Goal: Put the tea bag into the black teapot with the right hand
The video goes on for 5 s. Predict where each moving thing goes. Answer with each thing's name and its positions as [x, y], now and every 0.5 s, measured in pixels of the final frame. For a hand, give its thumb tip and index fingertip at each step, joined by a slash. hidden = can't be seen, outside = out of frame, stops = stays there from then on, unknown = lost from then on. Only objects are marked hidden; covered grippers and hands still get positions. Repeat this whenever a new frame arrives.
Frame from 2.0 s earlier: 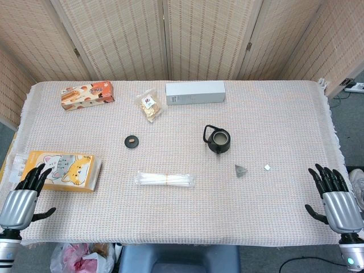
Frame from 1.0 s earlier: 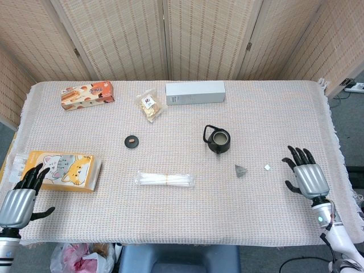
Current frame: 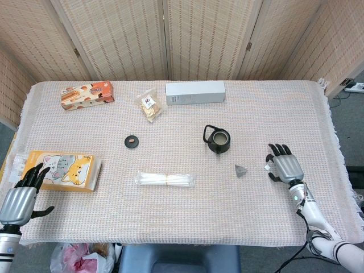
grey pyramid tea bag: [241, 171] [241, 171] [241, 171] [241, 171] [241, 171] [241, 171] [241, 171] [243, 164] [239, 148] [247, 135] [233, 137]
left robot hand: [54, 207]/[50, 168] [53, 207]/[49, 168] [53, 206]/[49, 167] [53, 205]/[48, 166] [53, 206]/[49, 166] [54, 205]/[49, 166] [55, 206]/[50, 167] [54, 206]/[49, 167] [51, 206]/[47, 166] [50, 204]/[44, 165] [48, 202]/[40, 163]
right robot hand: [269, 173]/[266, 162] [267, 173]/[265, 162] [266, 171]/[265, 164] [266, 170]/[266, 166] [266, 169]/[267, 167] [268, 168]/[269, 167] [267, 163]/[269, 162] [263, 147]/[265, 145] [253, 131]/[256, 129] [245, 123]/[247, 121] [239, 119]/[241, 117]

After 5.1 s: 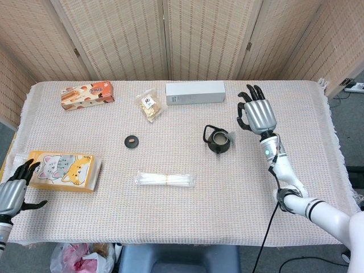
grey pyramid tea bag: [230, 137] [230, 136] [229, 136] [220, 136] stops
left robot hand: [47, 201]/[40, 162] [45, 200]/[38, 161] [43, 199]/[35, 160] [41, 199]/[32, 161] [44, 200]/[36, 161] [47, 200]/[39, 161] stops
right robot hand: [238, 118]/[240, 117] [232, 116]/[234, 114] [225, 117]/[227, 115] [222, 119]/[223, 118] [235, 130]/[236, 128] [243, 140]/[245, 139] [243, 150]/[240, 133] [247, 146]/[237, 122] [244, 143]/[232, 123] [235, 144]/[222, 130] [231, 146]/[220, 136]

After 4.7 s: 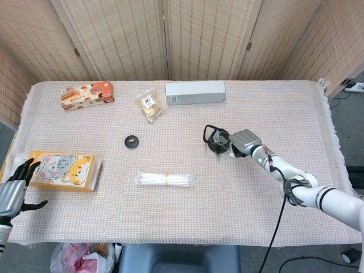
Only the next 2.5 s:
left robot hand: [48, 201]/[40, 162] [47, 201]/[40, 161] [47, 201]/[40, 161] [50, 202]/[44, 163] [49, 204]/[42, 163] [51, 215]/[45, 174]
right robot hand: [232, 145]/[220, 133] [230, 147]/[220, 138] [229, 148]/[219, 140] [245, 146]/[231, 131] [298, 164]/[287, 137] [324, 195]/[314, 167]

